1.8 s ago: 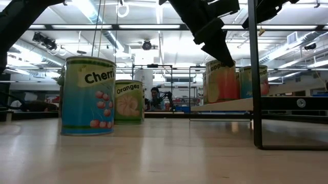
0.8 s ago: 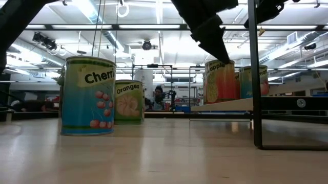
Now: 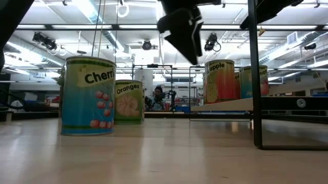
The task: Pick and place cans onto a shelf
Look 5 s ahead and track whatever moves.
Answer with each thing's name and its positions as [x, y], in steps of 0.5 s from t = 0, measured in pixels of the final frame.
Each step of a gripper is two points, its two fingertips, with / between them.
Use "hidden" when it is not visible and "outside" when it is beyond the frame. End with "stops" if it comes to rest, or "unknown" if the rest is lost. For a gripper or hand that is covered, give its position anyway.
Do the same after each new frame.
purple fruit can: [132, 101] [132, 101] [132, 101] [132, 101] [132, 101] [133, 101] [135, 101] [137, 101] [148, 95] [173, 79] [197, 64]
robot's left gripper: [201, 56]/[197, 64] [180, 60]/[174, 71] [153, 52]/[148, 59] [129, 55]/[127, 56] [121, 76]/[126, 74] [118, 91]/[118, 90] [130, 99]/[129, 100] [135, 97]/[136, 97] [145, 86]/[146, 83] [162, 61]/[163, 51] [180, 48]/[184, 32]
robot's right gripper: [251, 19]/[241, 28] [224, 48]/[221, 40] [210, 63]/[211, 49] [212, 35]/[212, 27] [223, 21]/[219, 20] [224, 20]/[219, 20] [224, 21]/[219, 20] [227, 22]/[221, 20] [237, 29]/[229, 27] [245, 23]/[238, 26] [247, 21]/[240, 24]

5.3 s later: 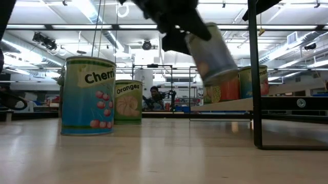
purple fruit can: [212, 55] [225, 73] [234, 74] [231, 76] stops
robot's left gripper: [200, 56]/[208, 38] [215, 70]/[225, 61] [221, 67]/[230, 59] [218, 68]/[227, 63] [217, 68]/[227, 63] [211, 67]/[221, 66] [210, 67]/[220, 67] [207, 69]/[217, 69] [206, 63]/[215, 63] [201, 56]/[210, 57] [168, 55]/[166, 56]

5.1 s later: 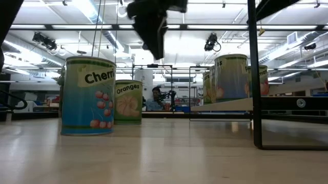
green oranges can: [127, 102] [127, 102] [127, 102] [127, 102] [129, 102] [131, 103] [131, 103] [148, 72] [170, 42] [182, 29] [190, 21]
robot's left gripper: [163, 58]/[160, 60] [138, 52]/[135, 51] [116, 65]/[114, 65] [122, 76]/[121, 72] [122, 83]/[116, 82] [129, 96]/[124, 99] [136, 96]/[133, 98] [146, 76]/[145, 73] [170, 37]/[176, 25] [178, 30]/[191, 14] [182, 25]/[196, 6]
robot's right gripper: [257, 18]/[248, 23] [241, 50]/[233, 45] [235, 62]/[229, 54] [235, 37]/[226, 35] [235, 36]/[227, 35] [235, 36]/[227, 35] [242, 35]/[231, 34] [248, 26]/[235, 28] [225, 14]/[224, 20] [195, 18]/[205, 16] [185, 25]/[197, 24]

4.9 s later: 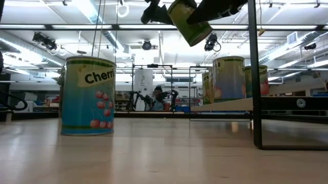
green oranges can: [190, 21] [190, 22] [191, 24] [194, 26] [212, 15] [245, 7] [269, 29] [277, 51] [281, 68] [278, 72] [275, 75]
robot's left gripper: [181, 26]/[195, 8] [182, 24]/[197, 6] [186, 20]/[199, 1] [188, 13]/outside [184, 4]/outside [176, 10]/outside [170, 25]/[171, 5] [164, 46]/[161, 28] [165, 43]/[162, 20] [166, 41]/[164, 18] [162, 44]/[159, 20]
robot's right gripper: [188, 23]/[199, 21] [179, 25]/[189, 24] [181, 29]/[189, 27] [185, 33]/[193, 29] [200, 24]/[205, 23] outside/[236, 8] [261, 26]/[254, 37] [266, 52]/[260, 61] [275, 66]/[266, 74] [271, 69]/[263, 76] [267, 69]/[259, 76]

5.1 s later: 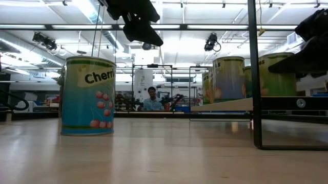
red beans can: hidden hidden hidden hidden hidden hidden hidden hidden [105, 101] [117, 87] [130, 73]
robot's left gripper: [162, 44]/[158, 20] [161, 45]/[158, 20] [160, 45]/[156, 20] [128, 55]/[124, 42] [111, 63]/[108, 58] [90, 72]/[88, 67] [73, 94]/[70, 91] [94, 95]/[94, 94] [104, 104]/[106, 104] [110, 102]/[111, 100] [130, 80]/[132, 73]
robot's right gripper: [267, 69]/[259, 75] [258, 51]/[252, 54] [248, 60]/[245, 56] [240, 31]/[237, 32] [244, 23]/[238, 27] [241, 26]/[236, 29] [240, 26]/[235, 29] [240, 25]/[235, 29] [240, 25]/[235, 29] [240, 23]/[235, 29] [238, 14]/[233, 23]

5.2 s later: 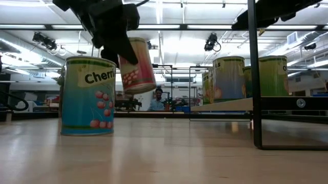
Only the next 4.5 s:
red beans can: [136, 66] [156, 53] [198, 51] [233, 49] [241, 51] [240, 44] [233, 57] [238, 58] [244, 54] [247, 53]
robot's left gripper: [134, 75]/[137, 64] [152, 63]/[156, 46] [194, 65]/[202, 52] [228, 61]/[242, 47] [231, 62]/[246, 48] [228, 55]/[245, 39] [227, 65]/[242, 52] [231, 68]/[238, 61] [235, 66]/[242, 56] [239, 64]/[249, 53]
robot's right gripper: [236, 21]/[231, 28] outside/[233, 15] [274, 1]/[256, 19] outside/[265, 14] outside/[261, 14] outside/[260, 14] outside/[263, 17] stops

